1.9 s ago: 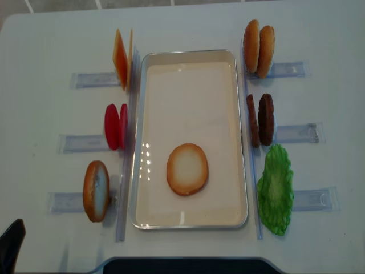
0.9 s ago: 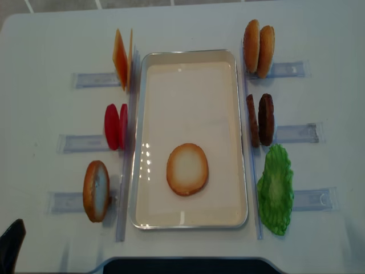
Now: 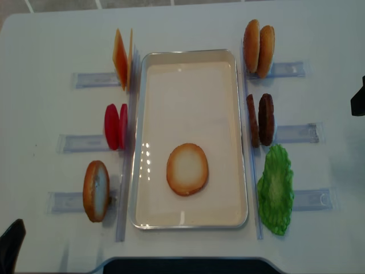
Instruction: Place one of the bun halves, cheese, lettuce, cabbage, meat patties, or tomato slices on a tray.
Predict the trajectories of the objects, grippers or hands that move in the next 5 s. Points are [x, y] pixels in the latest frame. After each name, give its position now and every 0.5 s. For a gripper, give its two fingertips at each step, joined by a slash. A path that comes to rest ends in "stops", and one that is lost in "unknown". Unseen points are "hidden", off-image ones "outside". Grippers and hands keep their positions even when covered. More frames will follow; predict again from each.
green lettuce leaf: [278, 190] [278, 190] [278, 190] [278, 190] [278, 190] [278, 190] [279, 190] [271, 167] [240, 154] [204, 128] [187, 130]
right gripper: [354, 113]/[364, 113] [340, 116]/[364, 116] [305, 134]/[345, 134] [291, 151]/[330, 151] [277, 169]/[315, 167] [277, 176]/[301, 174] [286, 177]/[297, 176] [279, 156]/[288, 155] [247, 145]/[257, 145] [211, 121]/[221, 122] [194, 121]/[202, 122]

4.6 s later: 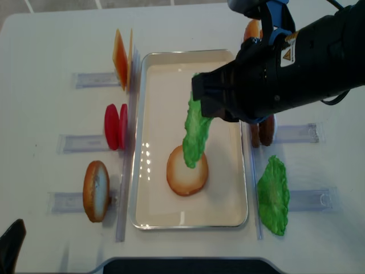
green lettuce leaf: [197, 122] [184, 132] [171, 141] [158, 151] [165, 155] [172, 158] [175, 160] [178, 162] [181, 163] [184, 165] [185, 167]
right gripper: [204, 115]/[214, 116] [191, 123]/[199, 124] [178, 131]/[185, 132] [165, 140]/[170, 141] [171, 143]/[177, 144] [178, 146]/[184, 147] [184, 148]/[189, 149] [189, 150]/[193, 151] [192, 152]/[196, 153] [194, 153]/[198, 155] [201, 155]/[217, 155]

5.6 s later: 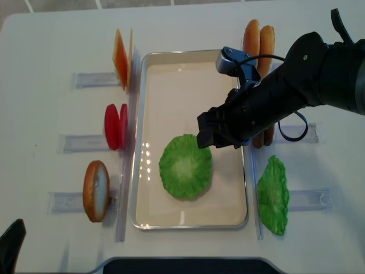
right gripper: [199, 146]/[220, 147] [213, 132]/[235, 132] [252, 120]/[283, 116] [300, 107]/[326, 105] [335, 108]/[360, 109] [357, 116]/[364, 117] outside outside outside outside outside

